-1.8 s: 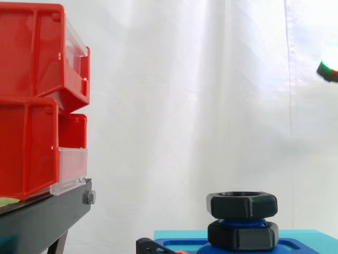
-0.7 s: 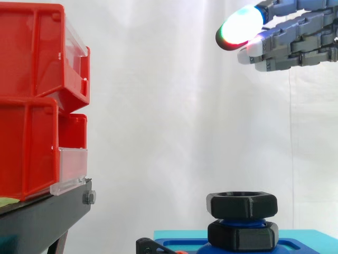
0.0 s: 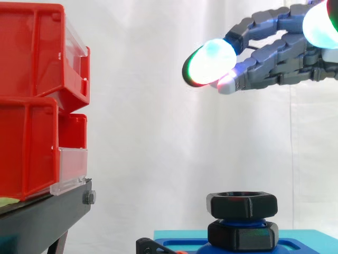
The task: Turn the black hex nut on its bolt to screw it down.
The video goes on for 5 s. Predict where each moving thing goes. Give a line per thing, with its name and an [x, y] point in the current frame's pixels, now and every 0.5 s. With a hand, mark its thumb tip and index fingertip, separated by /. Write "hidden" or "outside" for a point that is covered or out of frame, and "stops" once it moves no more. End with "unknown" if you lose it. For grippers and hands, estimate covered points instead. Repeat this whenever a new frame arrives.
five-fingered robot hand with glowing fingertips: [311, 30]/[194, 76] [304, 22]/[179, 62] [289, 50]/[167, 78] [274, 112]/[156, 119] [268, 158]/[152, 153] [267, 189]/[153, 178] [282, 202]/[154, 196] [292, 174]/[157, 193] [295, 163]/[161, 191] [303, 176]/[169, 198] [318, 192]/[178, 211]

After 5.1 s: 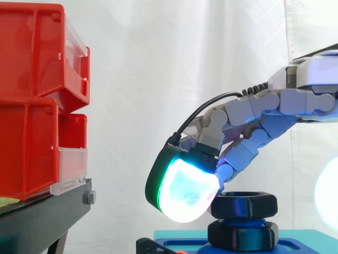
five-fingered robot hand with glowing fingertips: [321, 195]/[180, 214] [331, 196]/[184, 213] [326, 195]/[185, 212] [318, 195]/[186, 208] [312, 194]/[191, 205] [305, 185]/[198, 198] [290, 154]/[198, 173] [281, 158]/[185, 179] [284, 172]/[180, 195] [288, 176]/[182, 201] [294, 185]/[193, 210]

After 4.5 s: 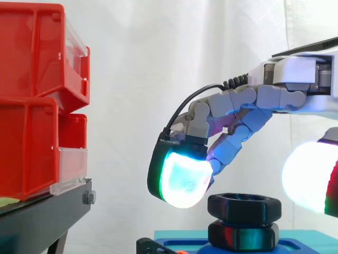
five-fingered robot hand with glowing fingertips: [288, 176]/[182, 201] [294, 185]/[193, 210] [295, 189]/[200, 212] [289, 184]/[210, 206] [274, 162]/[214, 185] [245, 143]/[189, 164] [240, 141]/[177, 171] [243, 167]/[175, 206] [250, 185]/[182, 224] [256, 198]/[191, 234] [259, 201]/[194, 233]

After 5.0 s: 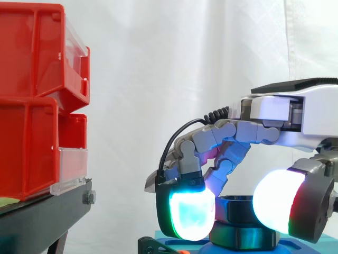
five-fingered robot hand with glowing fingertips: [259, 201]/[194, 233] [258, 211]/[193, 233] [257, 221]/[192, 232] [256, 231]/[191, 231] [257, 219]/[184, 224] [258, 206]/[178, 216] [197, 58]/[121, 94] [259, 0]/[178, 36] [337, 0]/[252, 82] [337, 4]/[263, 77] [337, 5]/[260, 67]

